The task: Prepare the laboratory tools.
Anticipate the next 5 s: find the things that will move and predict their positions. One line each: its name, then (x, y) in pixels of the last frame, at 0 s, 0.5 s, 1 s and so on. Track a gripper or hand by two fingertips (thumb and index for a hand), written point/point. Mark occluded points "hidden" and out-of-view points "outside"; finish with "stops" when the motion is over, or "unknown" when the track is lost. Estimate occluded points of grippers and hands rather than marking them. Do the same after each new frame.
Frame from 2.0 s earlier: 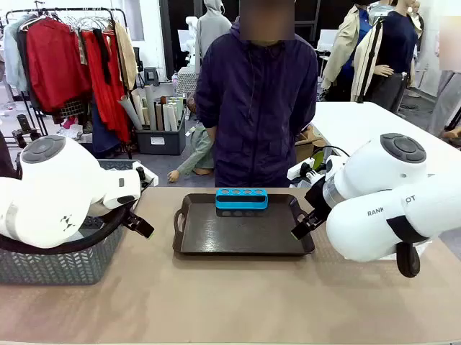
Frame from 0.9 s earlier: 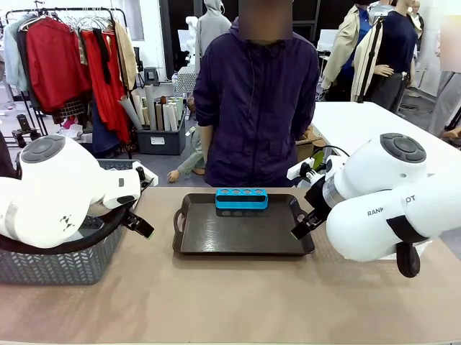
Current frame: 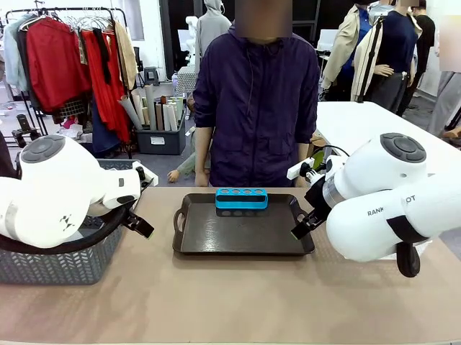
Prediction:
hand on the left: (207, 189)/(202, 196) (211, 189)/(206, 197) (215, 190)/(210, 198) (214, 190)/(210, 198) (214, 190)/(210, 198) (215, 190)/(211, 198) (216, 190)/(212, 198) (214, 190)/(210, 198) stops
robot's left gripper: (150, 236)/(127, 221) (150, 236)/(127, 221) (155, 232)/(134, 215) (148, 228)/(128, 210) (151, 229)/(130, 211) (160, 243)/(142, 225) (157, 223)/(145, 209) (156, 187)/(145, 171) (150, 159)/(137, 143) (151, 152)/(136, 136) (152, 151)/(137, 135)
robot's right gripper: (310, 215)/(288, 231) (312, 215)/(289, 232) (322, 213)/(300, 231) (322, 214)/(300, 232) (322, 214)/(300, 232) (307, 218)/(285, 237) (295, 202)/(275, 218) (317, 163)/(298, 178) (330, 135)/(311, 149) (330, 116)/(311, 130) (331, 115)/(311, 129)

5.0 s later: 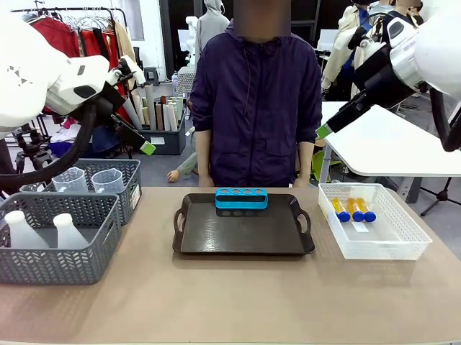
yellow test tube with blue cap: (340, 210) (340, 210) (340, 210) (340, 210) (341, 210) (332, 179) (276, 95) (253, 35) (244, 12) (243, 15) (245, 24)
hand on the right: (294, 189)/(297, 196) (306, 171)/(312, 176) (321, 190)/(330, 195) (336, 208)/(347, 215) (340, 213)/(352, 218) (326, 170)/(341, 175) (274, 85)/(276, 76) (254, 19)/(249, 8) outside outside (247, 9)/(241, 0)
robot's left gripper: (152, 151)/(137, 135) (152, 146)/(138, 129) (153, 146)/(139, 129) (153, 146)/(139, 129) (153, 146)/(138, 129) (121, 145)/(105, 127) (88, 158)/(70, 141) (90, 157)/(71, 140) (79, 168)/(54, 156) (82, 180)/(55, 175) (76, 183)/(49, 182)

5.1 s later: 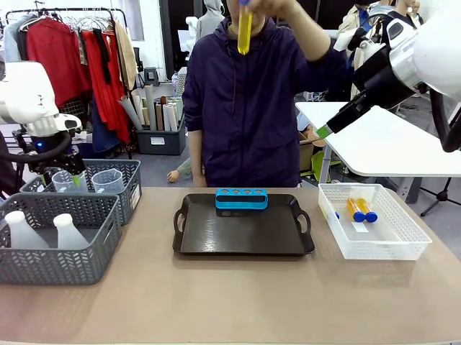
yellow test tube with blue cap: (245, 26) (255, 123) (259, 180) (258, 191) stops
yellow test tube with blue cap: (332, 209) (332, 209) (332, 209) (332, 209) (332, 209) (332, 209) (332, 209) (332, 209) (335, 206) (331, 180) (315, 123)
clear plastic measuring cup: (71, 186) (71, 186) (71, 186) (72, 184) (72, 167) (77, 131) (90, 102) (100, 94) (125, 94) (165, 106) (214, 128)
hand on the left: (206, 189)/(202, 197) (206, 186)/(202, 194) (206, 184)/(202, 192) (210, 183)/(206, 191) (215, 184)/(211, 192) (214, 185)/(211, 193) (211, 186)/(207, 193) (206, 184)/(202, 192) (203, 184)/(200, 192) stops
hand on the right: (247, 9)/(241, 0) (257, 112)/(257, 105) (255, 163)/(262, 169) (259, 173)/(261, 178) (283, 176)/(276, 178) (296, 187)/(301, 193) (304, 190)/(311, 196) (324, 202)/(336, 209) (334, 205)/(348, 209) (328, 177)/(343, 179) (310, 112)/(325, 116)
robot's left gripper: (76, 185)/(49, 183) (80, 192)/(53, 190) (73, 195)/(54, 194) (66, 194)/(60, 194) (63, 177)/(59, 176) (60, 136)/(56, 135) (73, 102)/(70, 101) (82, 93)/(79, 91) (85, 96)/(83, 94) (143, 101)/(142, 99) (191, 124)/(191, 121)

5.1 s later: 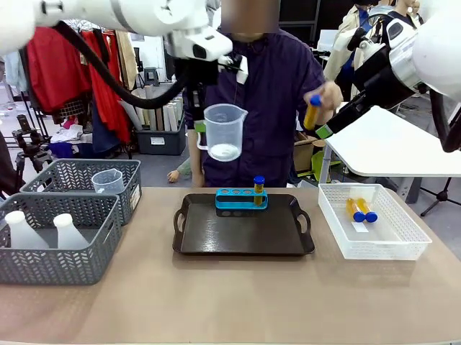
yellow test tube with blue cap: (312, 112) (272, 54) (259, 21) (254, 12) (250, 8) (247, 6) (245, 8) (241, 33) (239, 66) hidden (246, 180)
clear plastic measuring cup: (223, 132) (236, 142) (241, 152) (252, 171) (263, 193) (273, 211) (272, 216) stops
hand on the right: (306, 98)/(322, 103) (269, 47)/(271, 34) (261, 10)/(260, 6) outside outside outside outside (239, 21)/(241, 10) (240, 85)/(240, 74) (244, 144)/(246, 141) (248, 167)/(252, 171)
robot's left gripper: (200, 129)/(200, 126) (214, 139)/(214, 136) (217, 145)/(217, 142) (243, 171)/(244, 168) (256, 196)/(256, 194) (254, 206)/(255, 203) (253, 211)/(254, 209) (253, 210)/(254, 203) (251, 200)/(254, 186) (248, 190)/(250, 175) (228, 170)/(228, 154)

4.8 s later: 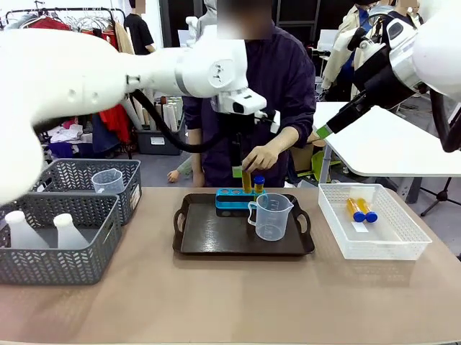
yellow test tube with blue cap: (246, 178) (246, 183) (246, 188) (246, 191) stops
orange test tube with blue cap: (355, 210) (355, 210) (355, 210) (355, 210) (355, 210) (355, 210) (355, 210) (353, 210) (336, 190) (300, 142) (267, 90)
hand on the left: (206, 186)/(202, 194) (209, 186)/(205, 194) (212, 187)/(208, 195) (215, 187)/(211, 195) (213, 187)/(210, 195) (207, 186)/(203, 194) (204, 186)/(201, 194) stops
hand on the right: (243, 167)/(249, 171) (256, 168)/(256, 171) (268, 170)/(263, 171) (280, 175)/(272, 174) (296, 188)/(300, 196) (290, 186)/(297, 190) (318, 179)/(327, 184) (345, 208)/(360, 213) (330, 190)/(345, 194) (294, 134)/(308, 137) (267, 82)/(273, 75)
robot's left gripper: (240, 178)/(241, 163) (211, 158)/(208, 142) (184, 148)/(173, 133) (181, 148)/(170, 135) (169, 146)/(157, 134) (110, 155)/(88, 149) (68, 170)/(37, 163) (70, 172)/(37, 166) (66, 175)/(34, 169) (37, 194)/(1, 192) (40, 213)/(5, 211)

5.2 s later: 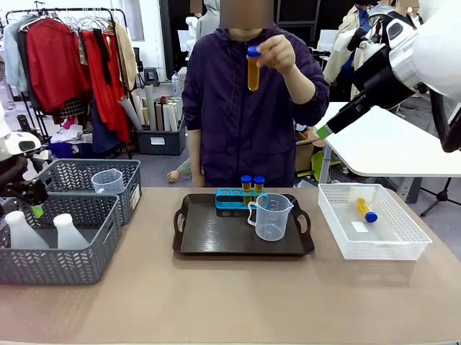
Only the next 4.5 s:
orange test tube with blue cap: (254, 68) (246, 42) (243, 29) (239, 15) (235, 34) (230, 118) (232, 171) (235, 190) stops
white conical flask: (27, 240) (27, 240) (26, 236) (24, 232) (19, 215) (14, 172) (15, 142) (17, 129) (18, 129) (28, 111)
hand on the left: (204, 188)/(200, 196) (204, 189)/(200, 197) (203, 190)/(200, 198) (203, 191)/(199, 199) (202, 191)/(199, 199) (202, 188)/(199, 196) (204, 186)/(201, 194) (209, 184)/(206, 192) (215, 186)/(211, 194) (215, 189)/(211, 197)
hand on the right: (259, 63)/(259, 49) (250, 36)/(255, 24) outside outside (236, 37)/(231, 21) (233, 111)/(229, 100) (235, 164)/(230, 158) (243, 171)/(236, 167) (270, 170)/(266, 171) (307, 189)/(313, 196)
robot's left gripper: (38, 216)/(3, 215) (32, 221)/outside (25, 227)/(5, 227) (24, 227)/(8, 228) (20, 204)/(4, 205) (12, 161)/outside (15, 114)/outside (16, 114)/outside (16, 114)/outside (22, 95)/(3, 91)

